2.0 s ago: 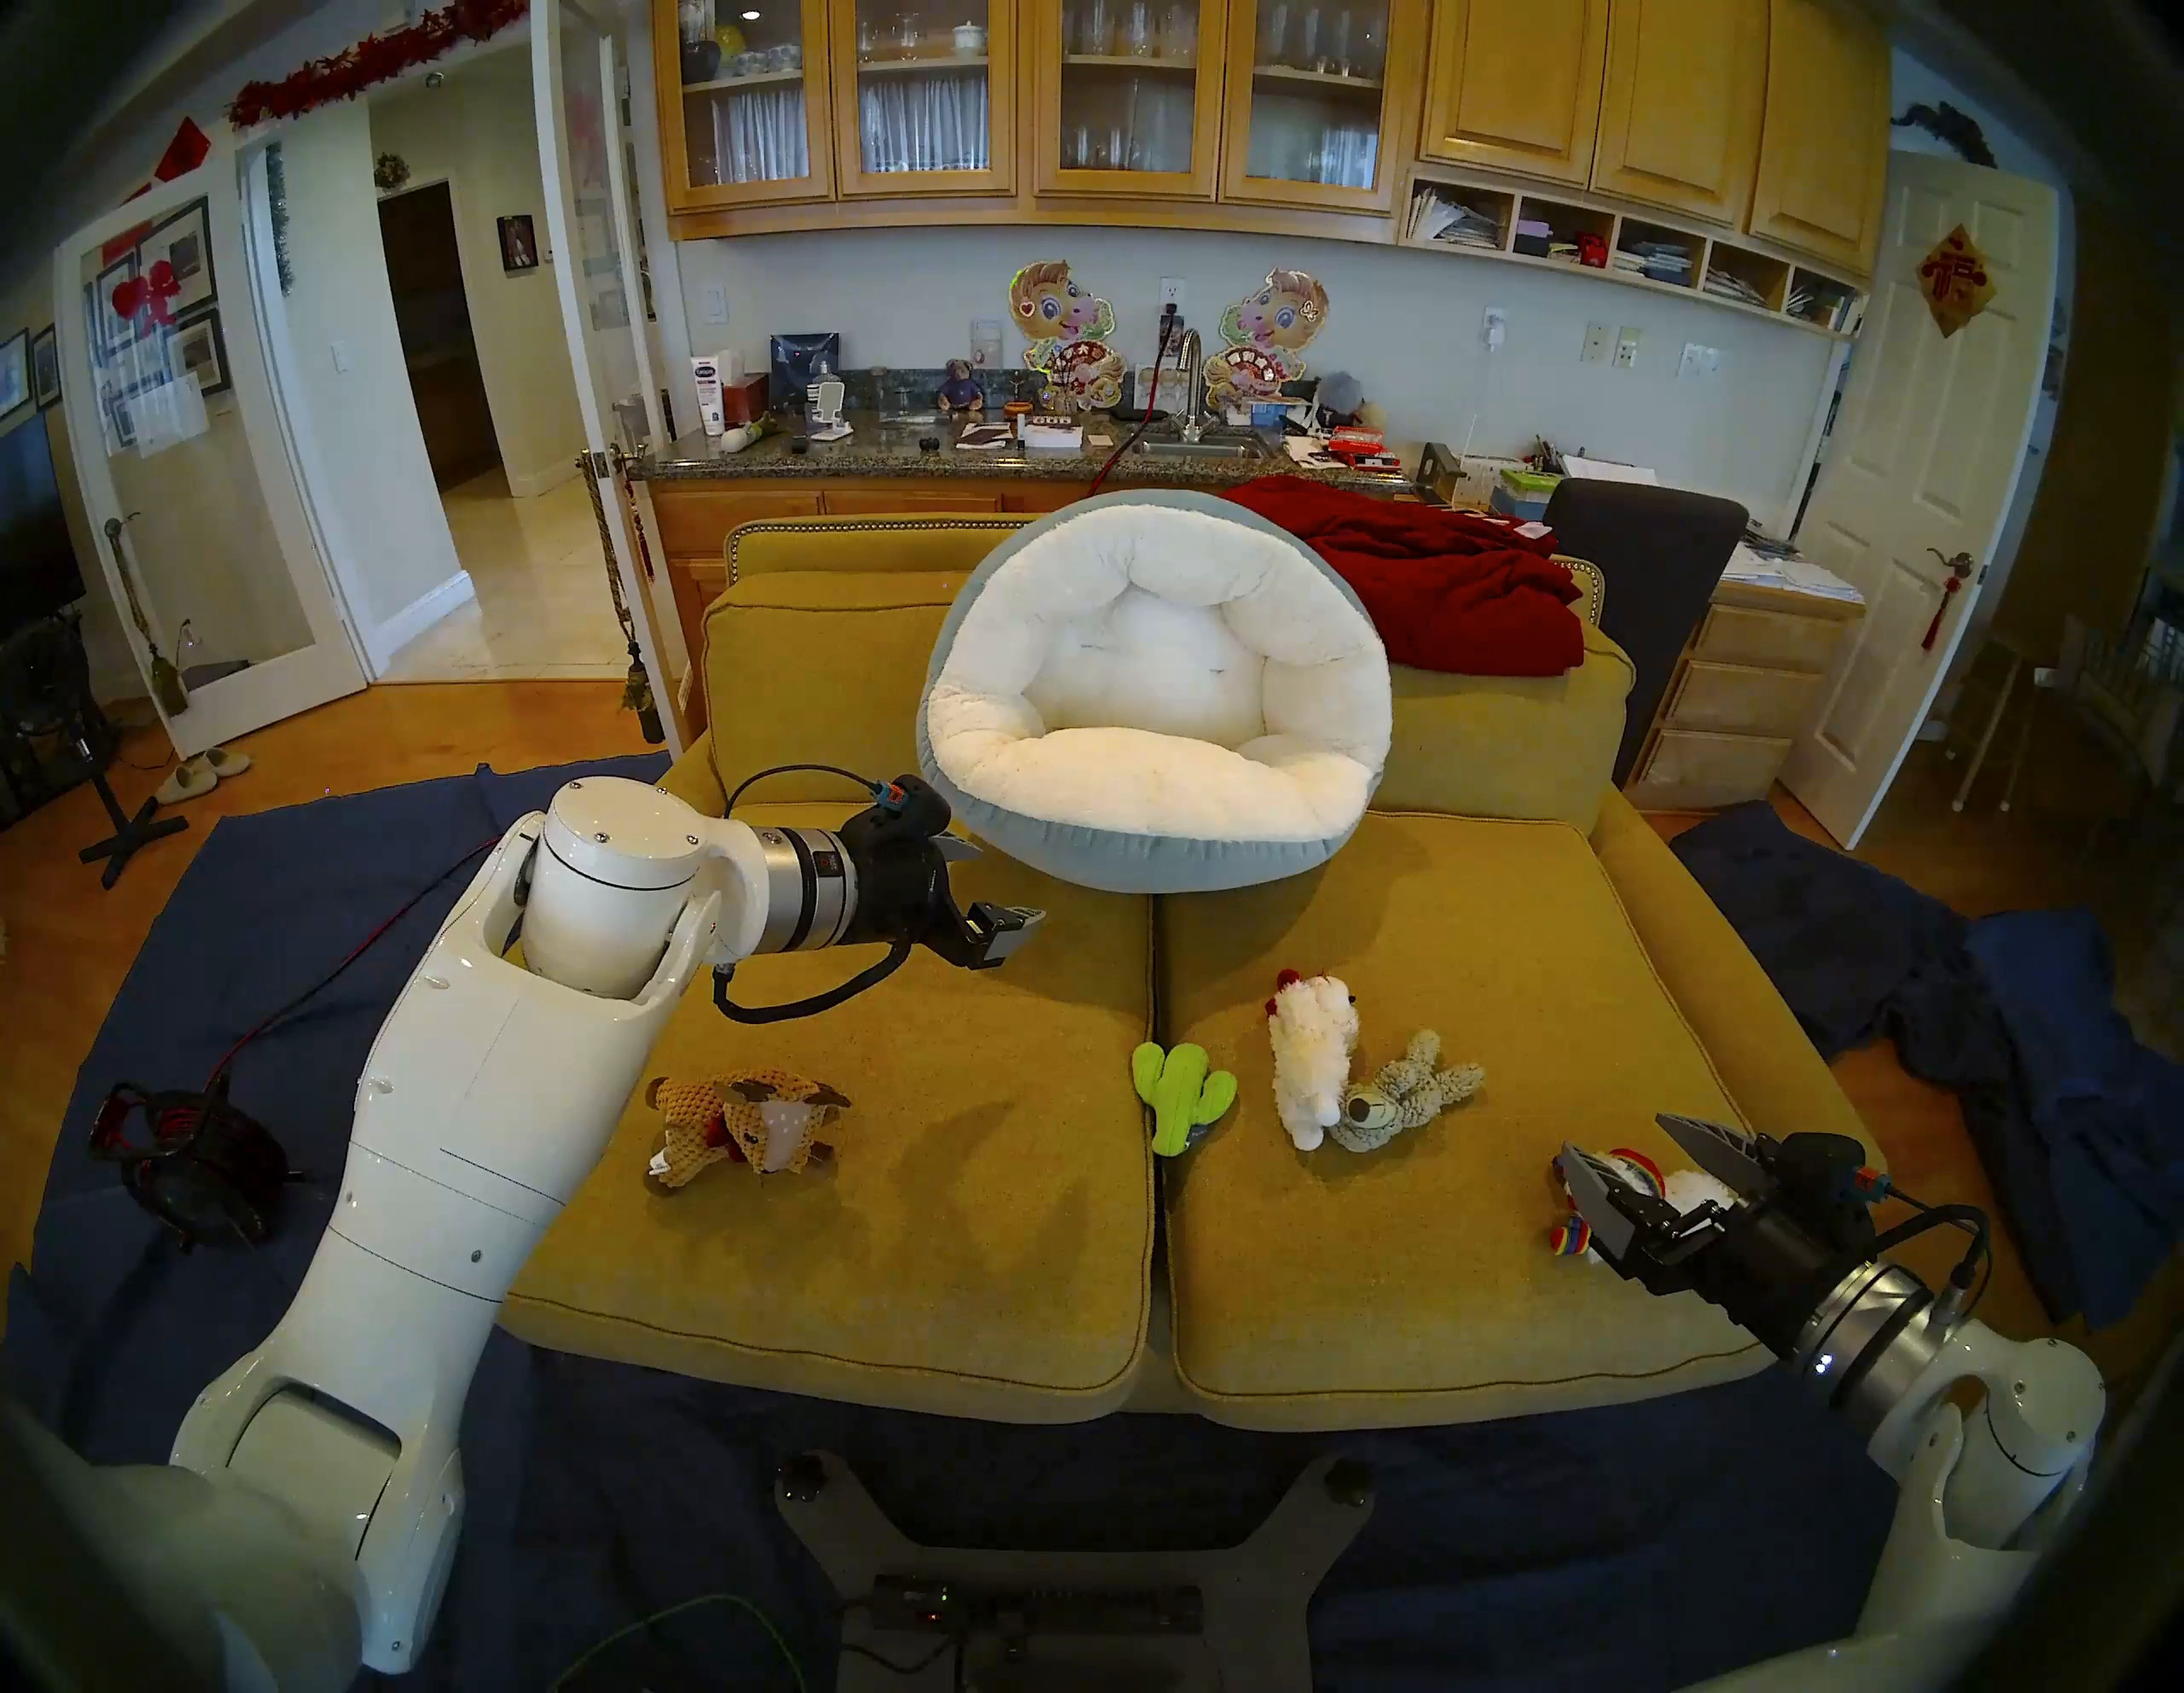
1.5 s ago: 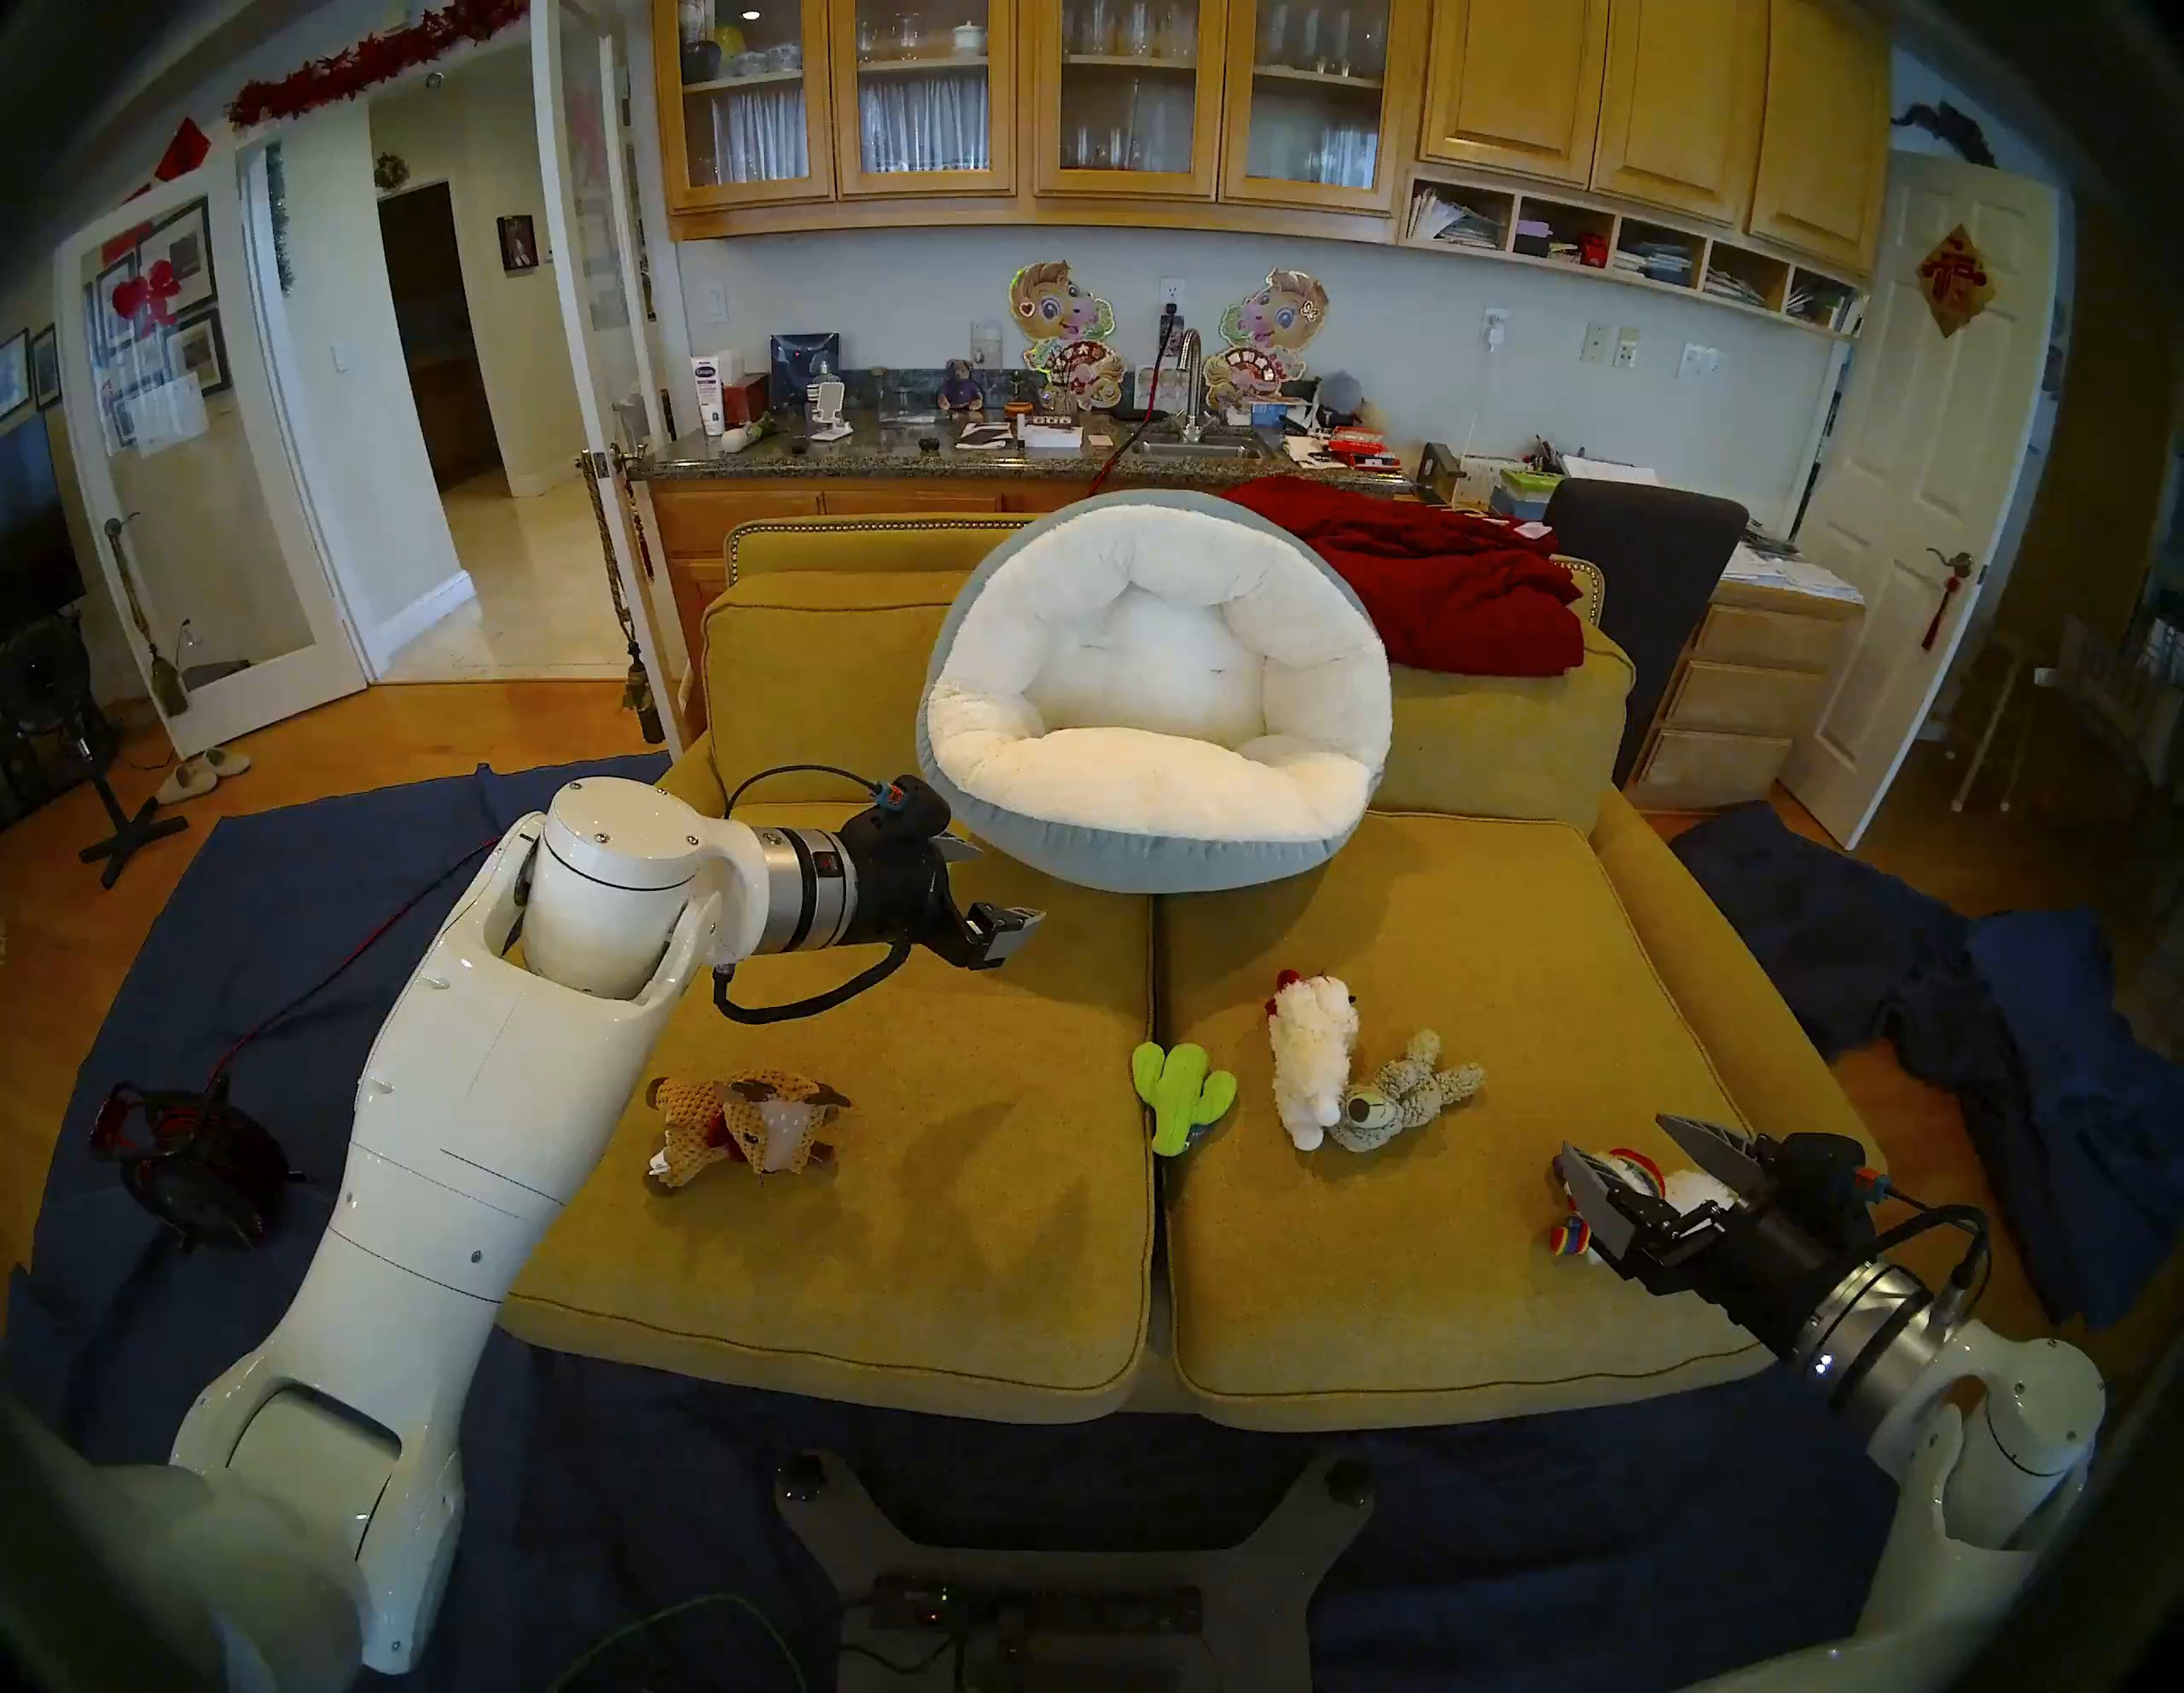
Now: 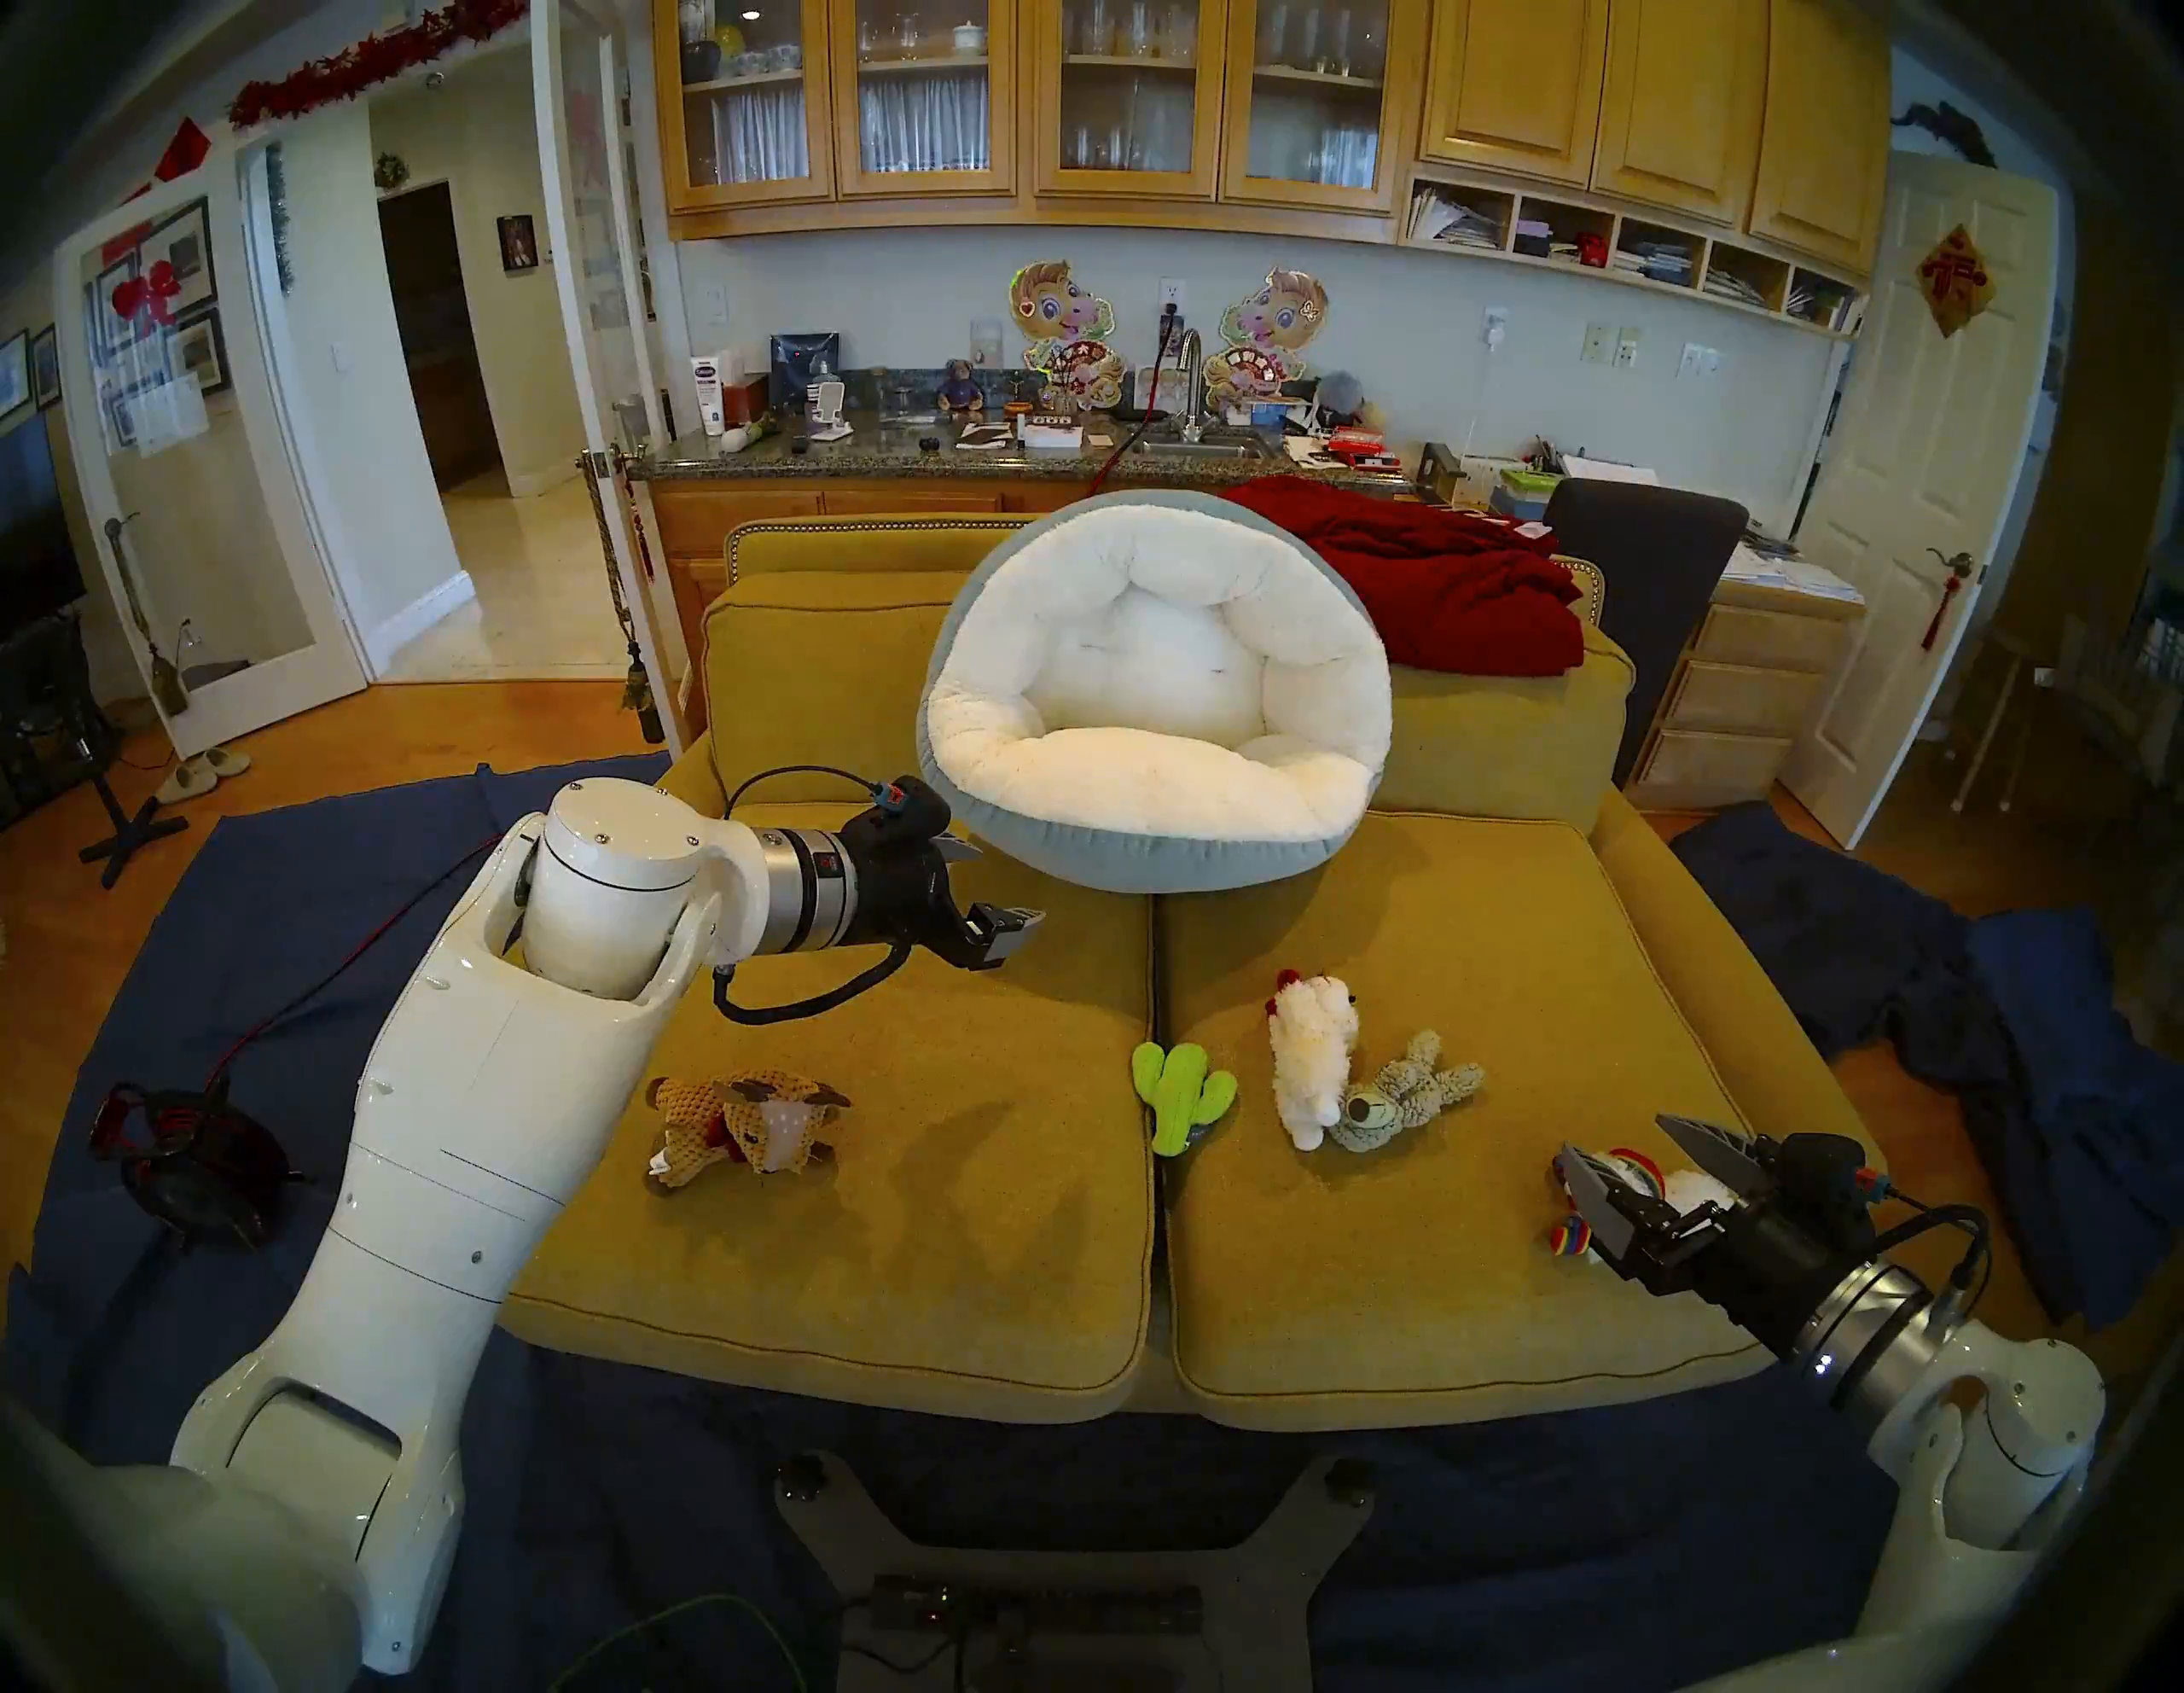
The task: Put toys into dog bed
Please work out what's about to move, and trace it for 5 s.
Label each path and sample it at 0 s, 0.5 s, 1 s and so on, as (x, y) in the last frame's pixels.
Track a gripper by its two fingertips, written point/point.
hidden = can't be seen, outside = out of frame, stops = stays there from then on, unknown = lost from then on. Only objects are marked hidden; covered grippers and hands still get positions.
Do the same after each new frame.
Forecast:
white plush dog with striped scarf: (1638, 1212) (1638, 1212) (1638, 1212) (1638, 1212) (1635, 1212) (1636, 1213) (1637, 1214) (1620, 1197) (1531, 1110) (1442, 1022) (1350, 970)
robot's right gripper: (1704, 1158)/(1616, 1187) (1759, 1162)/(1666, 1191) (1820, 1196)/(1731, 1217) (1756, 1189)/(1667, 1202) (1726, 1174)/(1635, 1184) (1707, 1181)/(1616, 1191) (1700, 1193)/(1613, 1203) (1662, 1191)/(1659, 1192) (1630, 1104)/(1628, 1105) (1501, 998)/(1498, 999) (1363, 953)/(1361, 954)

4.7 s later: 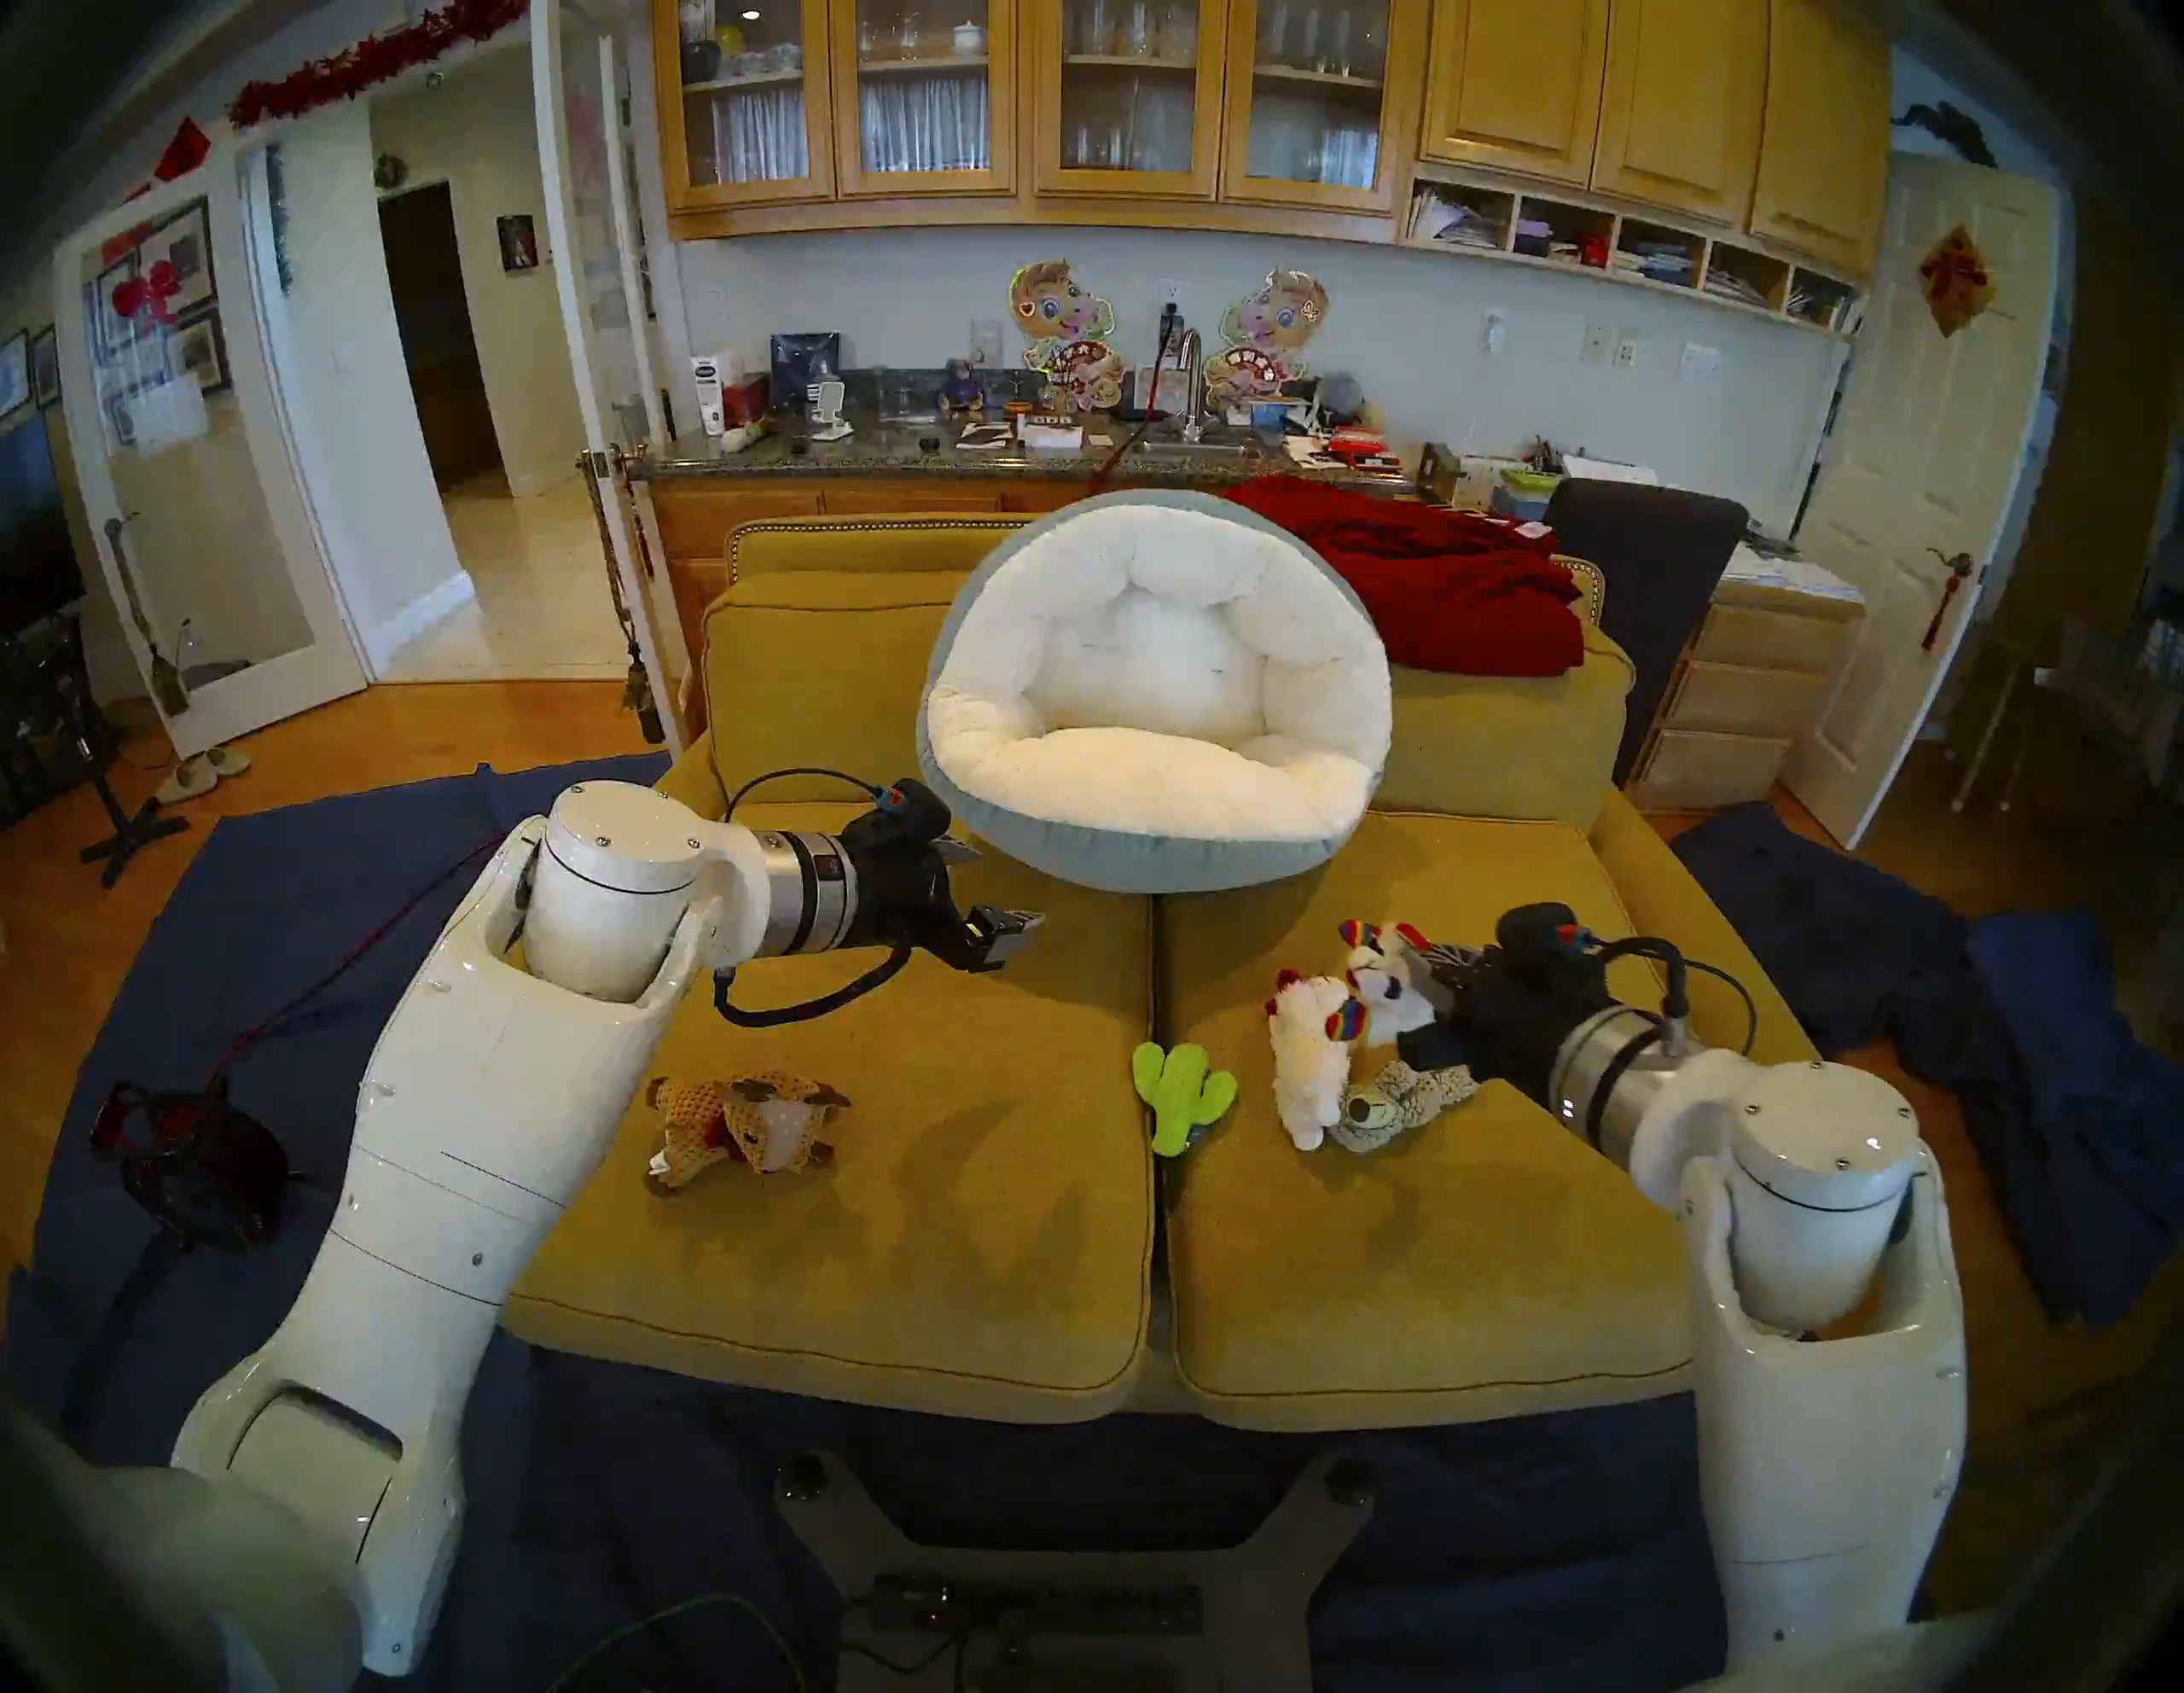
white plush dog with striped scarf: (1406, 987) (1315, 961) (1290, 954) (1299, 991) (1298, 1012) (1280, 1004) (1263, 998) (1263, 993) (1264, 988) (1256, 984) (1245, 986)
robot's left gripper: (945, 853)/(1005, 915) (945, 853)/(1005, 915) (945, 853)/(1005, 915) (954, 857)/(1013, 920) (1010, 880)/(1060, 950) (1068, 926)/(1102, 1015) (1079, 938)/(1105, 1033) (1104, 943)/(1132, 1032) (1115, 961)/(1142, 1049) stops
robot's right gripper: (1447, 970)/(1444, 972) (1325, 944)/(1323, 945) (1324, 911)/(1322, 912) (1333, 970)/(1330, 971) (1343, 991)/(1340, 993) (1325, 979)/(1322, 980) (1308, 976)/(1306, 977) (1310, 971)/(1307, 972) (1314, 966)/(1312, 967) (1305, 961)/(1303, 962) (1293, 964)/(1290, 965)

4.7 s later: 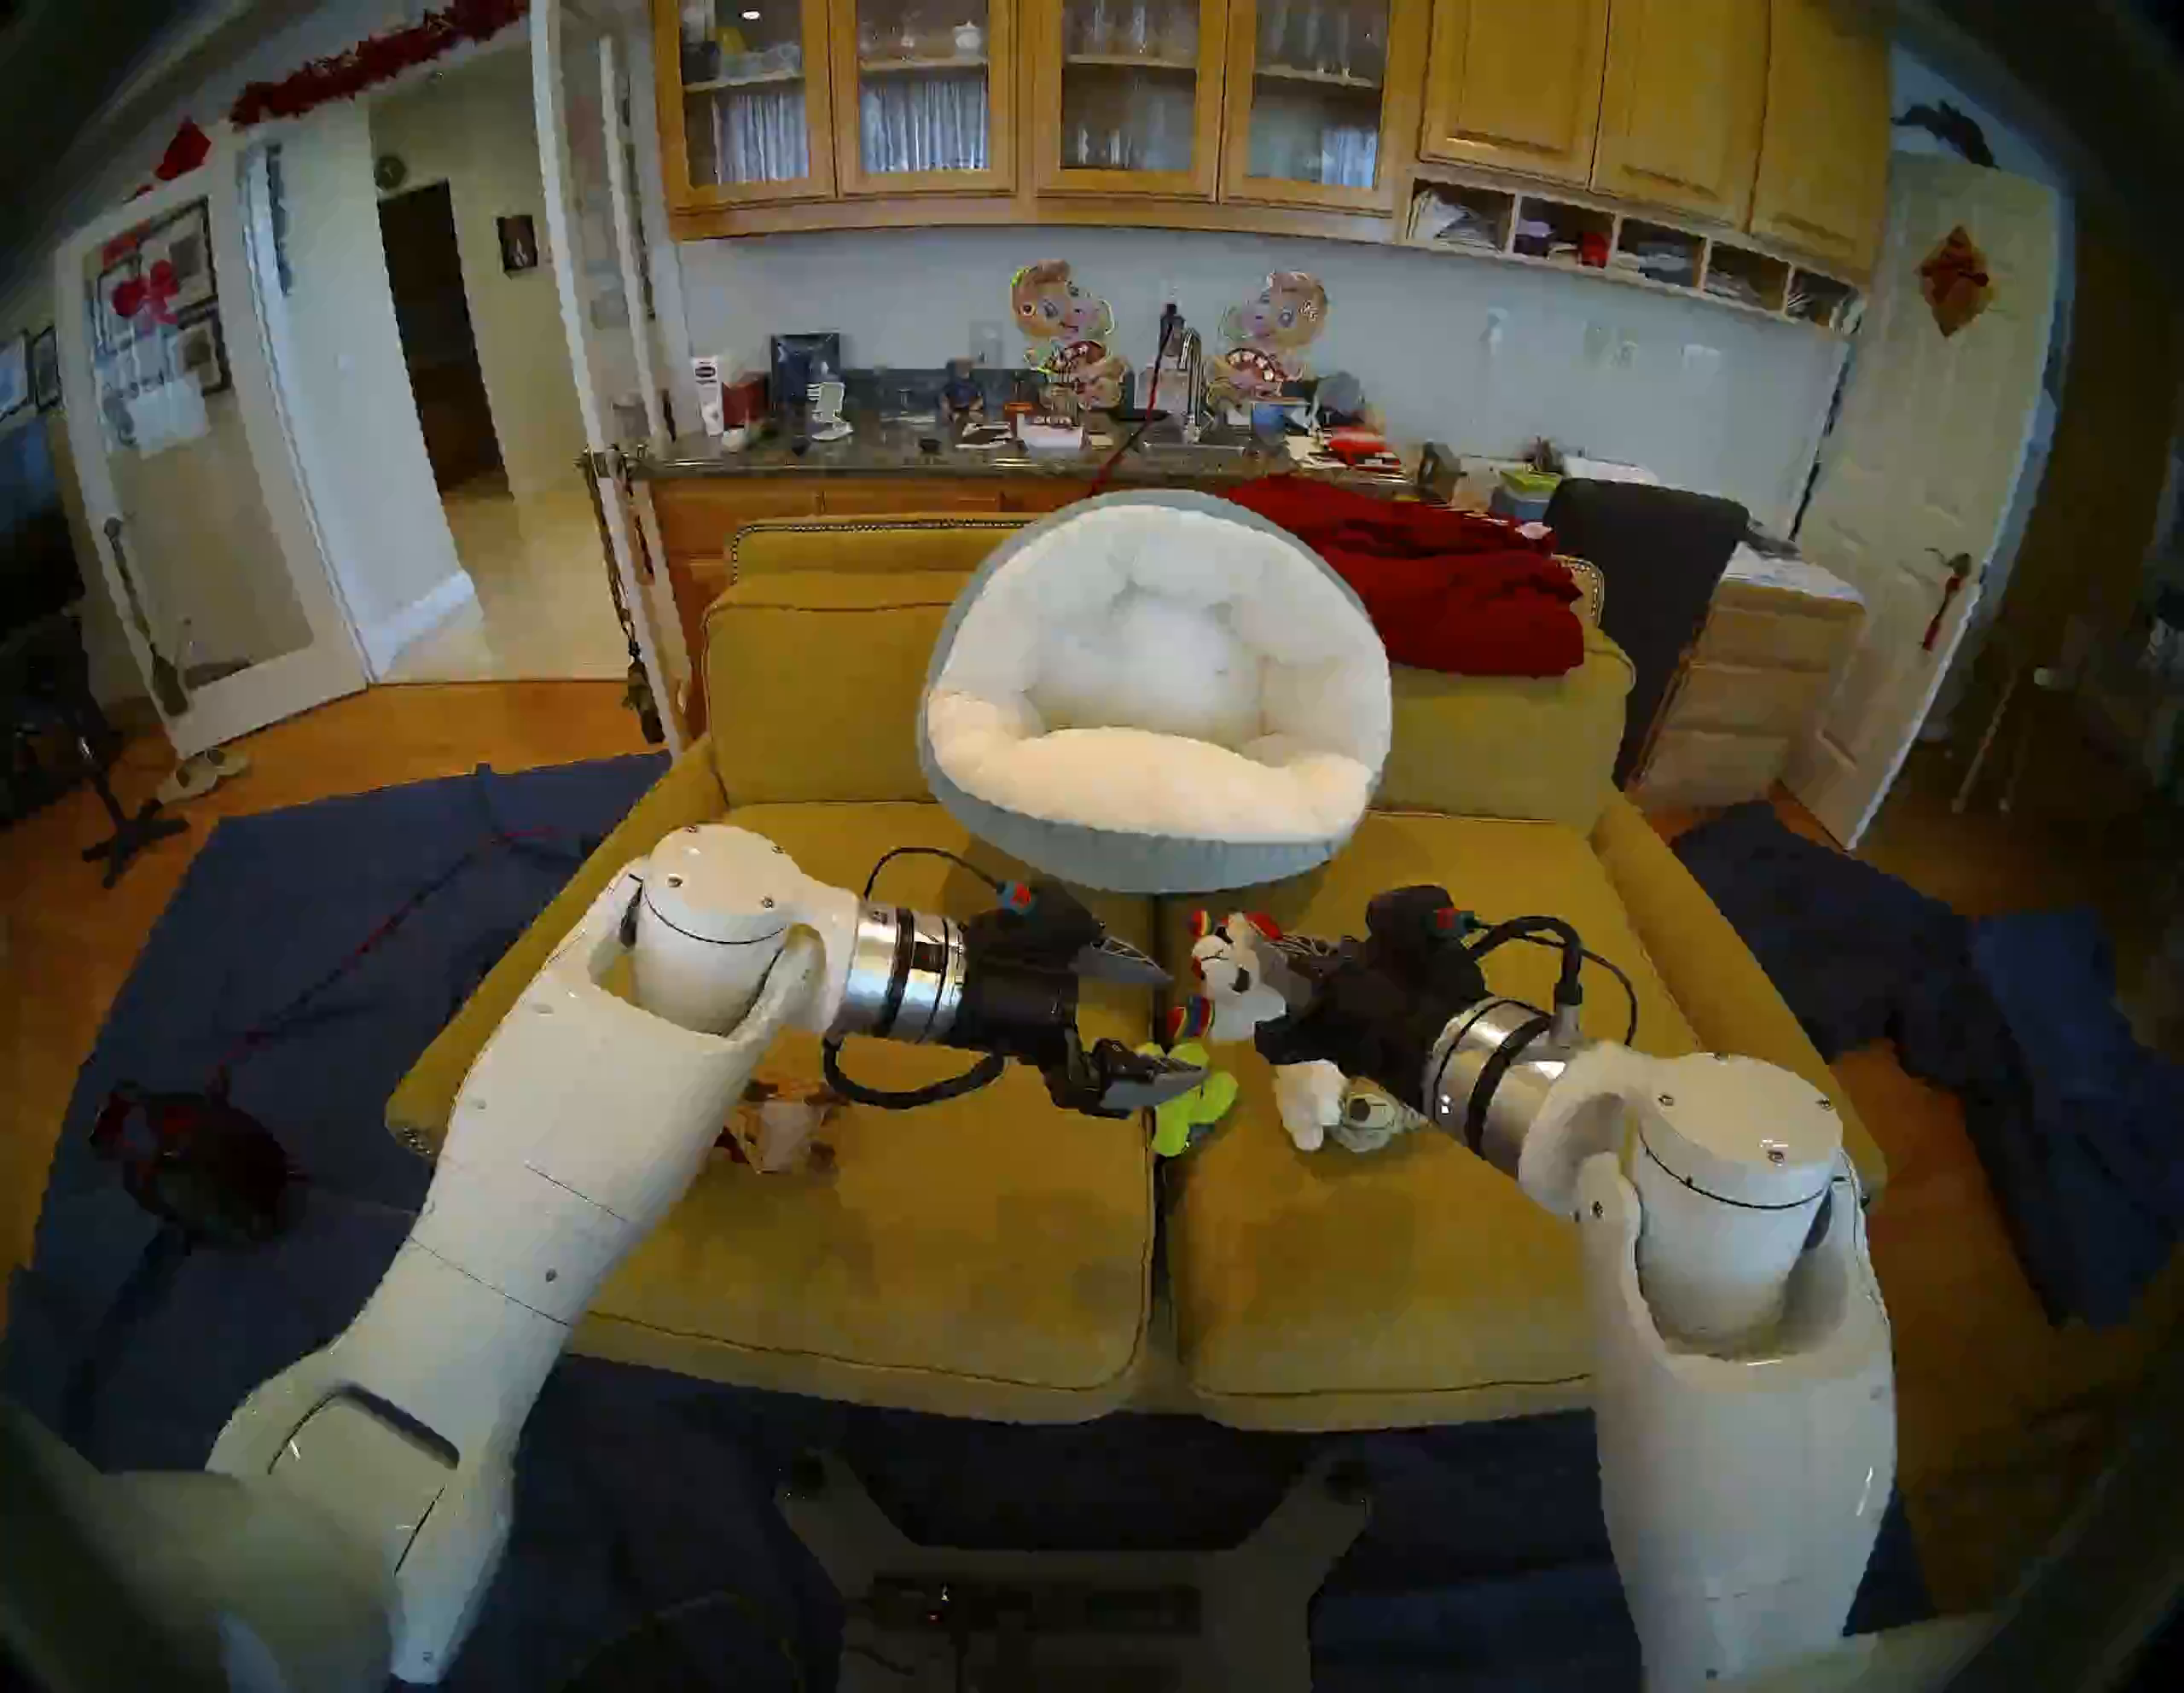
white plush dog with striped scarf: (1252, 983) (1240, 988) (1228, 993) (1231, 994) (1232, 1006) (1195, 1021) (1159, 910) (1138, 814) (1135, 757) (1143, 706) (1123, 670)
robot's left gripper: (1123, 970)/(1153, 1058) (1123, 969)/(1155, 1054) (1128, 981)/(1149, 1031) (1136, 997)/(1145, 1019) (1138, 1003)/(1140, 1006) (1113, 968)/(1115, 971) (1042, 860)/(1044, 862) (1040, 764)/(1043, 766) (1058, 741)/(1060, 743) (1075, 661)/(1078, 662) (1055, 638)/(1058, 640)
robot's right gripper: (1300, 962)/(1297, 963) (1289, 965)/(1287, 965) (1276, 976)/(1273, 977) (1269, 982)/(1267, 984) (1287, 986)/(1284, 987) (1384, 982)/(1290, 1008) (1445, 1059)/(1355, 1082) (1450, 1093)/(1363, 1116) stops

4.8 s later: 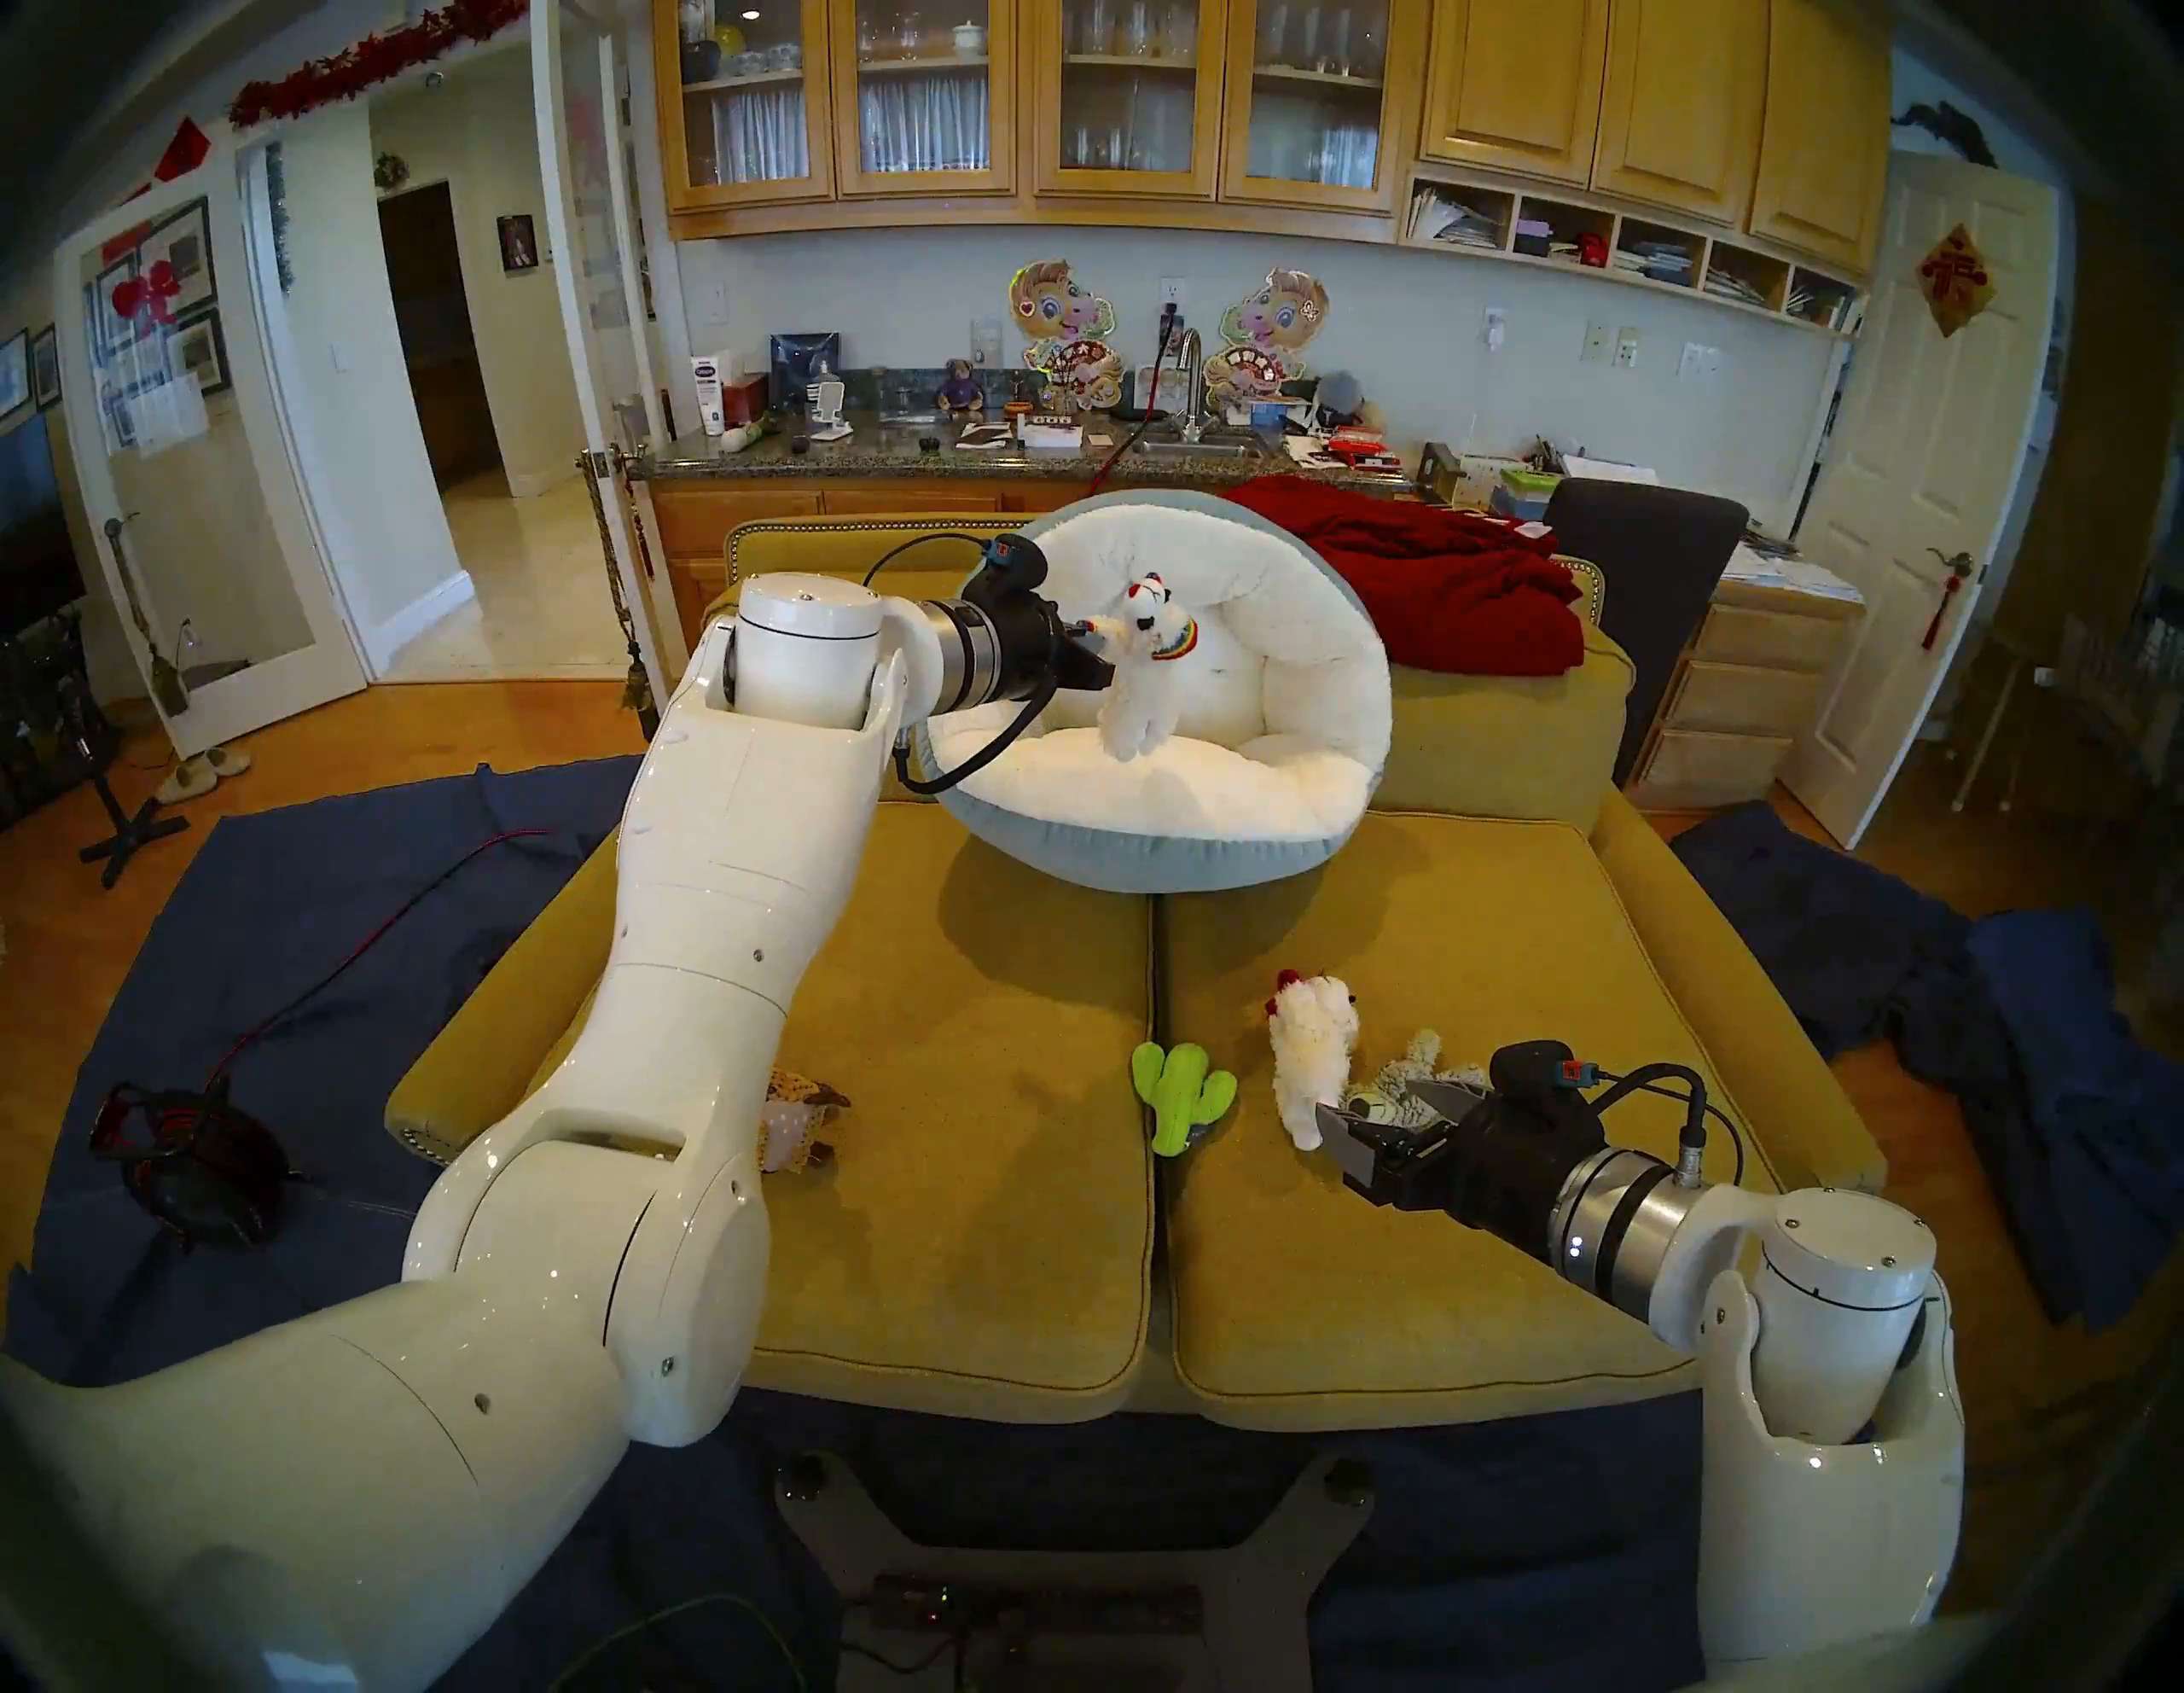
white plush dog with striped scarf: (1143, 669) (1094, 671) (1046, 666) (1019, 645) (1022, 649) (1051, 668) (1102, 700) stops
robot's left gripper: (1071, 635)/(1073, 636) (1027, 645)/(1029, 646) (973, 628)/(976, 629) (954, 613)/(958, 614) (964, 618)/(967, 619) (988, 648)/(991, 649) (964, 623)/(1041, 642) (977, 570)/(1056, 586) (1023, 532)/(1096, 556) (1076, 544)/(1137, 585) (1044, 590)/(1096, 638)

